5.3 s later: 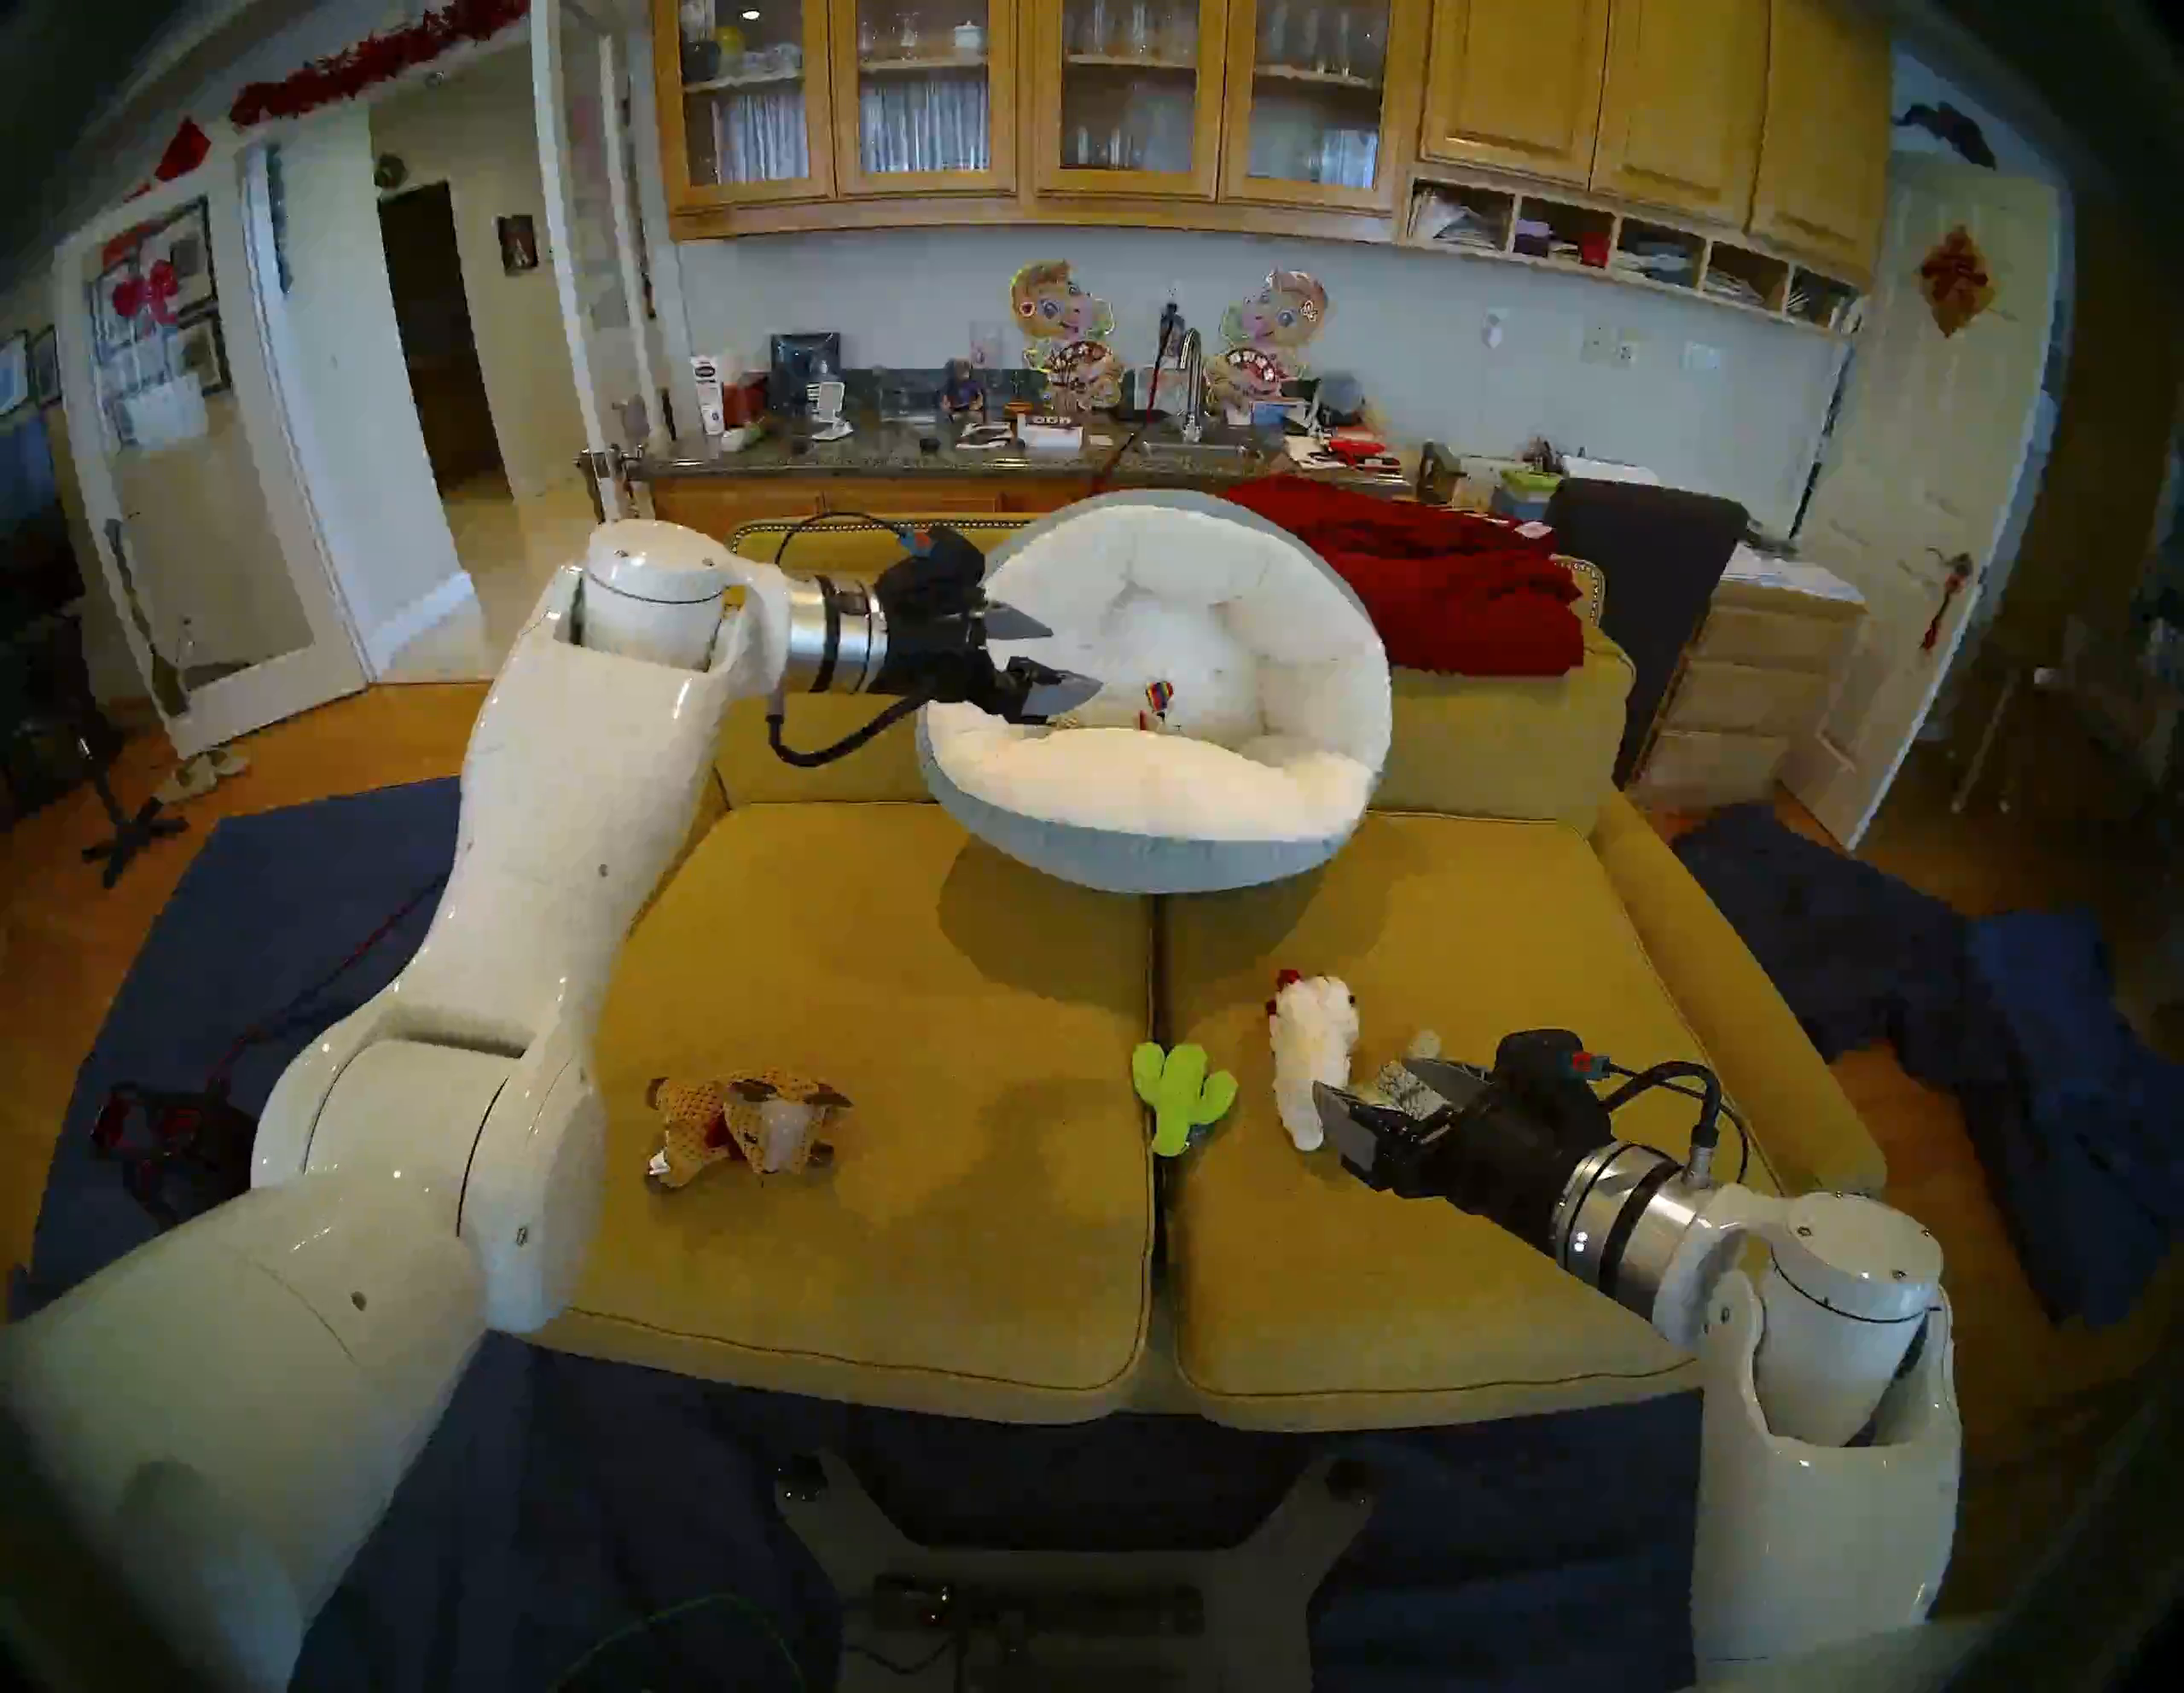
robot's left gripper: (1010, 621)/(1057, 674) (984, 668)/(1023, 728) (937, 680)/(974, 749) (909, 685)/(945, 765) (880, 730)/(938, 801) (875, 815)/(934, 891) (856, 846)/(901, 933) (845, 855)/(881, 944) (865, 927)/(892, 1021) (808, 967)/(827, 1067) (763, 981)/(784, 1077)

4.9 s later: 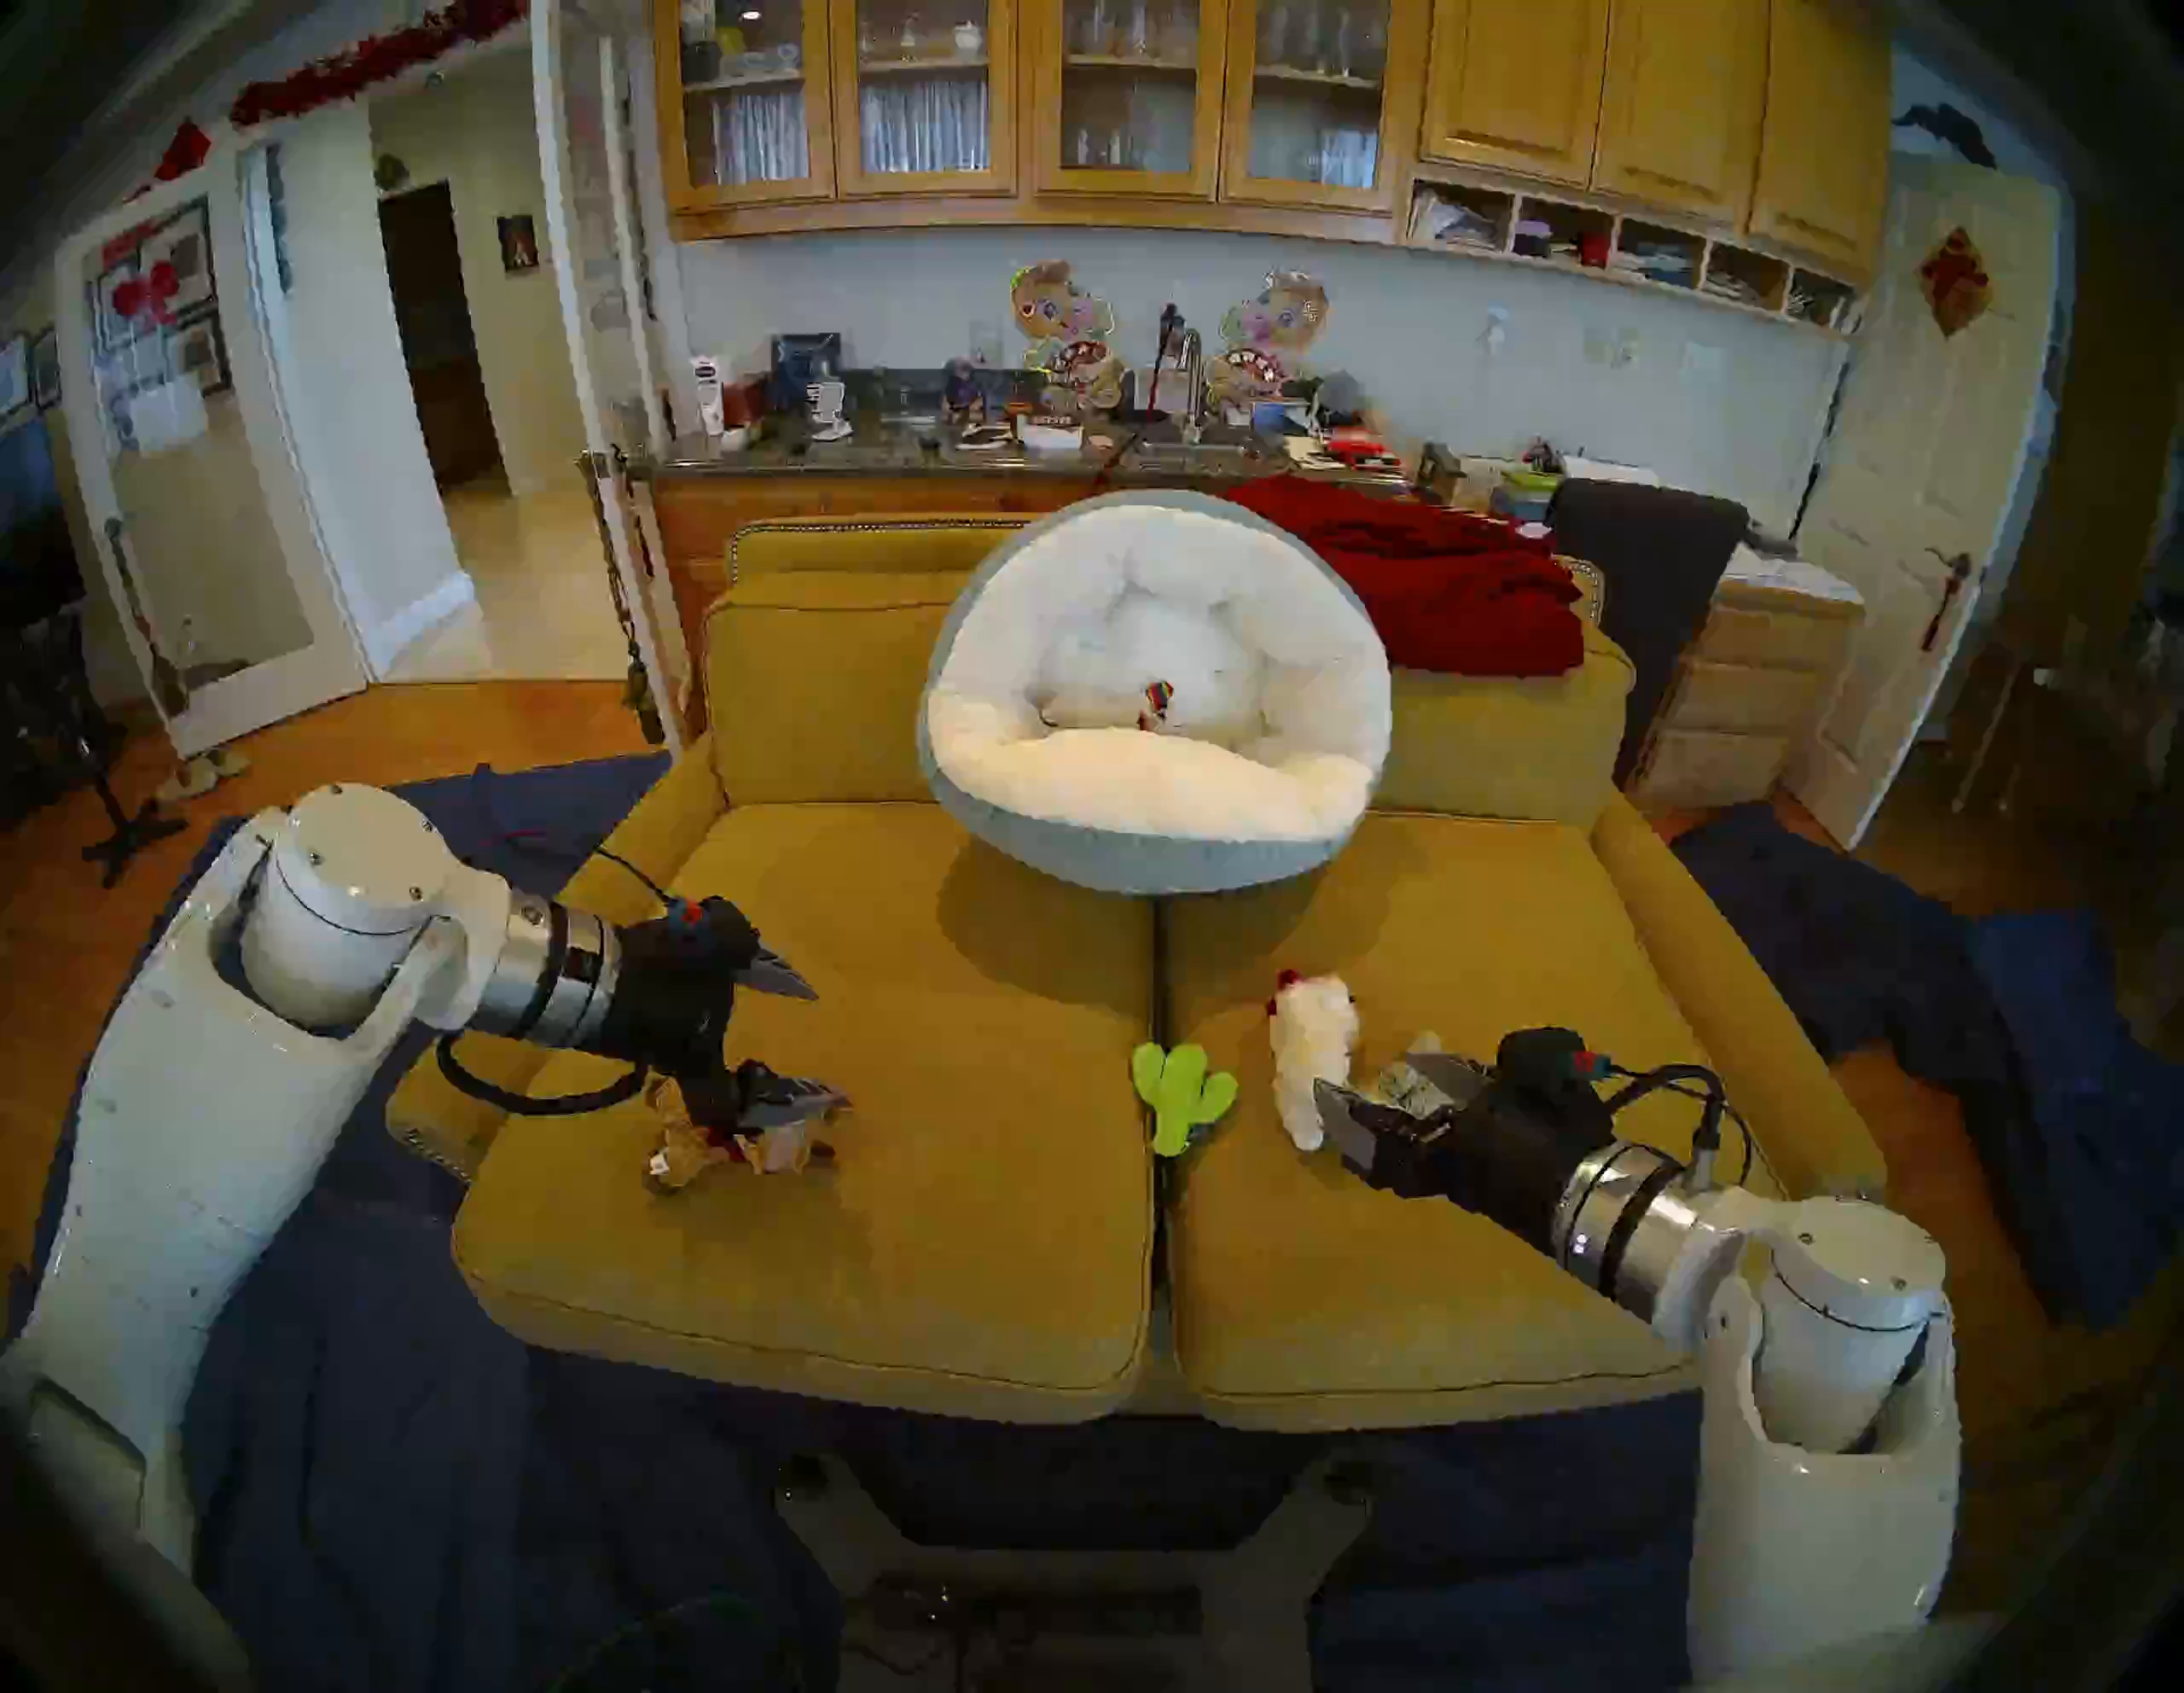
brown plush animal: (744, 1126) (744, 1126) (744, 1126) (744, 1126) (744, 1126) (744, 1126) (745, 1125) (753, 1117) (774, 1063) (845, 961) (960, 882)
robot's left gripper: (771, 979)/(793, 1076) (756, 999)/(772, 1098) (736, 1013)/(748, 1113) (727, 1029)/(739, 1129) (720, 1049)/(730, 1149) (715, 1053)/(727, 1153) (713, 1056)/(728, 1154) (719, 1076)/(727, 1123) (744, 1060)/(746, 1071) (814, 937)/(818, 947) (947, 881)/(953, 891)

